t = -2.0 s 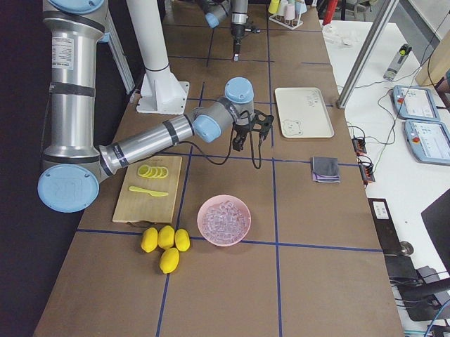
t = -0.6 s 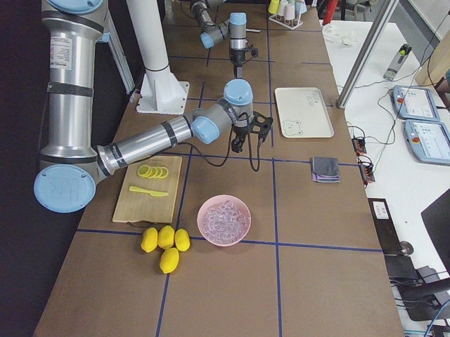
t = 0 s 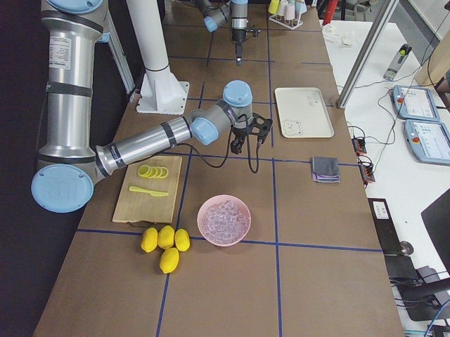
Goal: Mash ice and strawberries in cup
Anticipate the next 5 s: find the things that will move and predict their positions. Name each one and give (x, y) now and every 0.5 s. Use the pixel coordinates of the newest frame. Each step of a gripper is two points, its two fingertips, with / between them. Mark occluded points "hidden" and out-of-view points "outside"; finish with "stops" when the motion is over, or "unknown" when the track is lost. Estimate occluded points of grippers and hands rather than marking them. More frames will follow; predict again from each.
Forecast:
robot's left gripper: (237, 63)/(237, 66) (250, 33)/(248, 36) (258, 21)/(256, 26) (259, 22)/(257, 28) (256, 25)/(255, 31) (254, 27)/(253, 33) (253, 27)/(252, 33) (252, 28)/(251, 34) (252, 29)/(251, 34) (251, 31)/(251, 33) (256, 31)/(255, 32)

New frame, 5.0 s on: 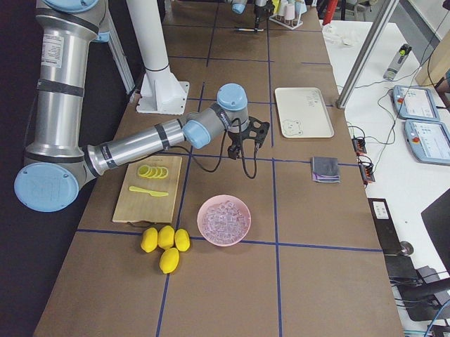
metal muddler with black tip: (249, 29) (250, 37) (250, 45) (246, 52) (243, 59) (240, 66) (239, 72) (238, 78) (237, 82) stops
robot's left gripper: (255, 31)/(255, 32) (258, 33)/(256, 34) (257, 48)/(254, 49) (259, 51)/(255, 53) (249, 58)/(245, 59) (244, 61)/(240, 63) (245, 68)/(240, 71) (242, 73)/(238, 75) (242, 76)/(238, 79) (242, 79)/(238, 81) (241, 80)/(237, 83)

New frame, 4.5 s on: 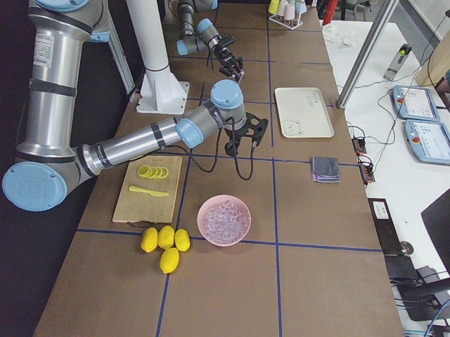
metal muddler with black tip: (237, 85) (237, 82) (238, 79) (238, 76) (247, 66) (258, 55) (267, 46) (265, 32) (256, 28) (248, 29) (243, 31)
robot's left gripper: (242, 79)/(238, 82) (241, 80)/(237, 83) (241, 80)/(237, 82) (242, 72)/(238, 74) (249, 58)/(245, 61) (262, 51)/(259, 55) (275, 39)/(272, 43) (270, 29)/(268, 32) (260, 26)/(259, 29) (252, 30)/(251, 32) (248, 33)/(247, 36)

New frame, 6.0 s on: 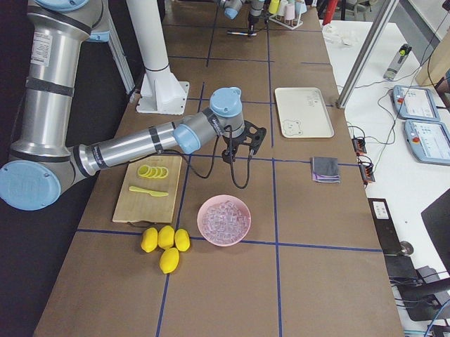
robot's left gripper: (247, 34)/(247, 37) (248, 36)/(248, 39) (249, 32)/(249, 40) (250, 22)/(249, 29) (256, 0)/(253, 8) outside outside outside outside outside outside
robot's right gripper: (244, 140)/(233, 160) (244, 140)/(233, 160) (244, 140)/(233, 160) (244, 143)/(235, 163) (247, 161)/(240, 183) (241, 199)/(238, 223) (239, 209)/(238, 234) (241, 208)/(240, 232) (240, 209)/(238, 233) (240, 207)/(238, 231) (244, 199)/(243, 223)

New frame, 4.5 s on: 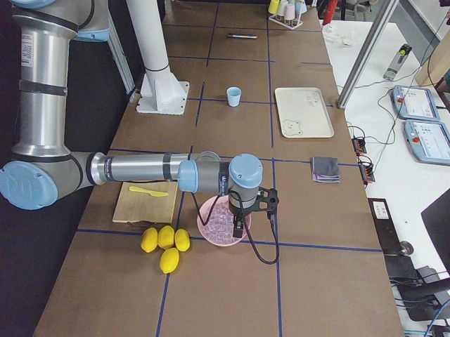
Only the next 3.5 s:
robot's right gripper: (240, 206)/(238, 231) (244, 198)/(243, 222) (246, 197)/(246, 220) (249, 200)/(249, 224) (246, 198)/(246, 221) (244, 202)/(244, 226) stops

